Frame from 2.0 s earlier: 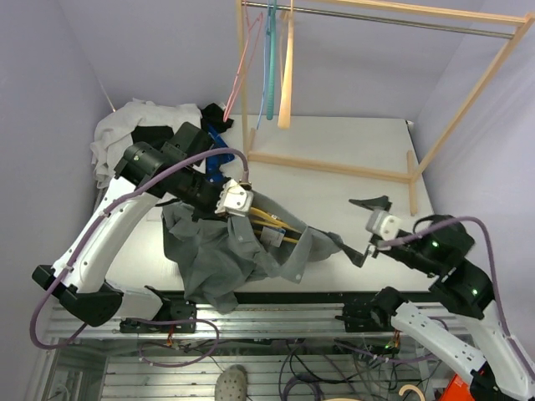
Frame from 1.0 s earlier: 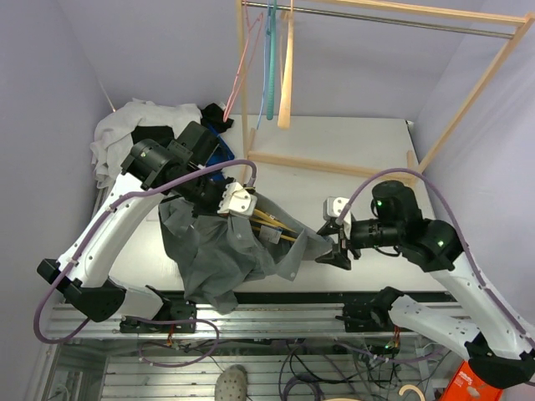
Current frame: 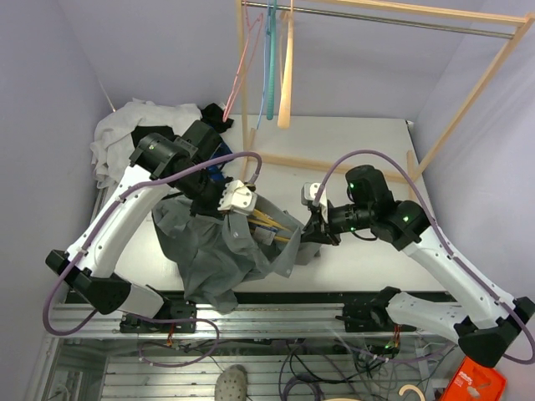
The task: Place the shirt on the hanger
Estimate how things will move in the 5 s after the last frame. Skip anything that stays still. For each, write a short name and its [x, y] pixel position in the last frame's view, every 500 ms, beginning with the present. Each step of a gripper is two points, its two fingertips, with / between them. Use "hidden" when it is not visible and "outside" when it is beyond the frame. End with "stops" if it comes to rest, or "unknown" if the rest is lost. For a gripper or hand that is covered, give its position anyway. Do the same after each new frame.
gray button-up shirt: [227, 250] [230, 249] [231, 247] [230, 245] [234, 243] [254, 245] [271, 238] [279, 242] [282, 248] [285, 248] [287, 248]
yellow hanger with metal hook: [249, 219] [252, 215] [253, 214] [254, 212] [256, 210] [266, 211] [285, 196] [288, 204] [285, 214] stops
robot's left gripper: [226, 218]/[226, 219] [233, 218]/[233, 219] [234, 218]/[234, 218] [234, 218]/[234, 218] [239, 196]/[231, 228] [192, 176]/[196, 208] [197, 191]/[198, 217] [211, 174]/[211, 201] [225, 184]/[221, 207] [220, 213]/[220, 213] [216, 214]/[213, 234]
robot's right gripper: [297, 239]/[297, 237] [289, 232]/[289, 229] [282, 229]/[282, 227] [279, 227]/[278, 225] [288, 218]/[288, 216] [307, 219]/[308, 217] [327, 218]/[328, 216] [329, 225]/[330, 223] [330, 232]/[330, 230] [335, 228]/[336, 226] [339, 228]/[340, 226]

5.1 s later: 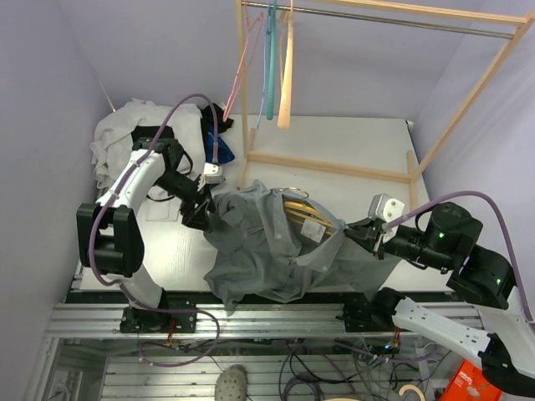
gray button-up shirt: [287, 248] [287, 247] [287, 245] [280, 245] [291, 237] [322, 223] [367, 179] [382, 175] [351, 171] [350, 161] [359, 160]
yellow hanger with metal hook: [288, 211] [289, 212] [293, 210] [294, 210] [313, 191] [370, 163] [419, 115] [429, 90] [353, 71] [368, 70] [374, 77]
wooden clothes rack: [368, 100] [368, 100] [368, 100] [368, 100] [368, 100] [368, 100] [368, 100] [368, 98] [364, 68] stops
pink hanger: [243, 60] [243, 62] [243, 61] [242, 62] [243, 61] [242, 61] [243, 60] [244, 60] [261, 52] stops
thin light blue hanger: [264, 63] [264, 63] [264, 63] [264, 63] [264, 63] [264, 63] [264, 63] [264, 63] [268, 53] [278, 54] [283, 54]
teal plastic hanger: [271, 58] [271, 58] [271, 58] [271, 58] [271, 58] [271, 58] [271, 58] [271, 58] [278, 47] [283, 45] [287, 46]
light wooden hanger: [286, 64] [286, 64] [286, 64] [286, 64] [286, 64] [286, 64] [286, 64] [286, 63] [291, 53] [296, 52] [301, 52]
robot's left gripper: [215, 212]/[213, 231] [214, 183]/[219, 206] [221, 199]/[221, 199] [185, 203]/[185, 203] [185, 156]/[194, 179] [157, 116]/[181, 128] [157, 117]/[181, 126] [157, 119]/[181, 128] [156, 122]/[180, 131] stops
robot's right gripper: [339, 229]/[340, 226] [339, 230]/[340, 228] [341, 229]/[342, 227] [344, 229]/[345, 227] [352, 218]/[354, 216] [387, 206]/[389, 206] [418, 164]/[420, 164] [422, 141]/[425, 141] [353, 100]/[355, 100] [369, 103]/[371, 103] [388, 110]/[390, 110]

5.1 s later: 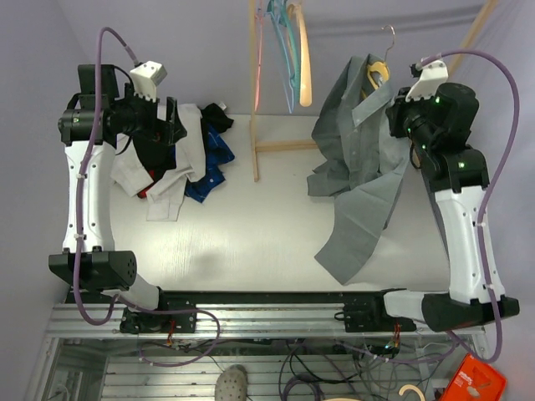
gray button-up shirt: [361, 160] [378, 144] [395, 132] [398, 124] [400, 120] [401, 121] [401, 122] [401, 124] [400, 122] [399, 124] [395, 132]
yellow hanger with metal hook: [375, 78] [413, 52] [445, 39] [445, 33] [448, 28] [449, 32] [451, 35] [452, 38] [448, 36] [446, 38] [438, 48]
wooden clothes rack: [364, 68] [364, 68] [364, 68] [364, 68] [364, 68] [364, 68] [364, 68] [364, 68] [365, 70] [363, 76] [357, 83]
pink hanger: [259, 53] [258, 53] [258, 53] [258, 53] [260, 53] [261, 53] [261, 53] [262, 53] [263, 54] [260, 59] [252, 64]
thin light blue hanger: [283, 54] [278, 54] [284, 54] [284, 54] [283, 54] [284, 54] [284, 54] [284, 54] [286, 55] [284, 60] [273, 66]
teal plastic hanger: [288, 46] [284, 46] [289, 46] [289, 46] [288, 46] [289, 46] [289, 47] [289, 47] [293, 48] [292, 53] [283, 59]
robot's left gripper: [161, 122]/[186, 132] [155, 102]/[183, 115] [156, 100]/[183, 112] [160, 104]/[186, 115] [162, 108]/[188, 117] [168, 115]/[192, 124] [211, 125]/[225, 136] [242, 116]/[250, 133] [264, 122]/[269, 140] [270, 135]/[271, 140] [259, 142]/[259, 147]
robot's right gripper: [389, 109]/[391, 109] [423, 83]/[425, 84] [451, 70]/[453, 71] [449, 58]/[451, 59] [454, 58]/[455, 59] [452, 61]/[453, 62] [454, 77]/[456, 78] [457, 77]/[459, 78] [453, 76]/[455, 76] [453, 77]/[455, 77] [435, 90]/[437, 91]

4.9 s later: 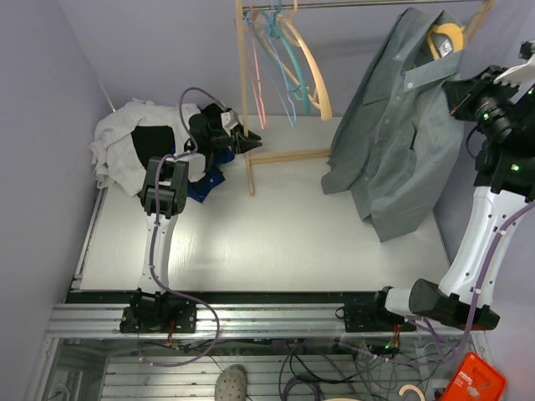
gray button-up shirt: [397, 128] [385, 153] [388, 151] [388, 154] [389, 153] [390, 155] [386, 161] [384, 170] [390, 165] [391, 160] [392, 153]
yellow hanger with metal hook: [442, 42] [420, 78] [429, 71] [430, 73] [432, 70] [433, 71] [430, 77] [420, 95] [433, 83] [435, 73] [436, 65]
wooden clothes rack: [358, 80] [354, 94] [354, 97] [355, 103] stops
pink hanger: [255, 63] [239, 67] [244, 64] [235, 71] [232, 73] [232, 73] [236, 75] [235, 70] stops
thin light blue hanger: [278, 65] [254, 70] [260, 67] [258, 75] [255, 76] [256, 77] [254, 77] [252, 73] stops
teal plastic hanger: [288, 58] [265, 63] [267, 61] [266, 68] [264, 69] [263, 69] [264, 71] [262, 68] [262, 67] [258, 68] [257, 68]
light wooden hanger: [304, 61] [289, 68] [292, 67] [284, 78] [279, 79] [277, 79] [276, 81] [272, 75] stops
robot's left gripper: [261, 141]/[262, 146] [253, 157]/[253, 162] [252, 162]/[251, 166] stops
robot's right gripper: [445, 83]/[447, 84] [426, 110]/[428, 110] [434, 105]/[436, 106] [434, 105]/[436, 105] [437, 103]/[439, 104] [441, 101]/[443, 102] [433, 113]/[435, 113] [419, 136]/[421, 136] [441, 120]/[443, 121] [437, 110]/[439, 110] [437, 99]/[439, 100]

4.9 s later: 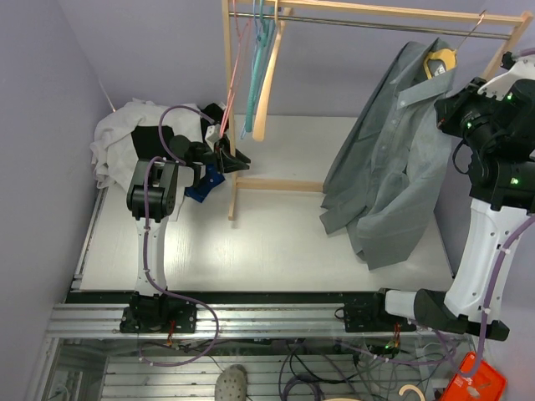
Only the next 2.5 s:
gray button-up shirt: [393, 155] [389, 150] [397, 153] [403, 157] stops
yellow hanger with metal hook: [437, 66] [431, 60] [448, 68] [453, 74] [453, 78] [454, 81]
pink hanger: [235, 69] [232, 73] [234, 74] [232, 76] [225, 83] [217, 92]
thin light blue hanger: [253, 72] [246, 76] [245, 76] [244, 78] [238, 85] [230, 92]
teal plastic hanger: [259, 67] [251, 70] [253, 69] [249, 72] [243, 78] [236, 84]
light wooden hanger: [269, 73] [268, 76] [265, 73] [263, 78] [258, 84] [253, 90]
robot's right gripper: [439, 102]/[441, 102] [432, 93]/[433, 94] [454, 101]/[455, 102] [454, 102]/[468, 111] [458, 93]/[494, 113] [476, 82]/[514, 105]

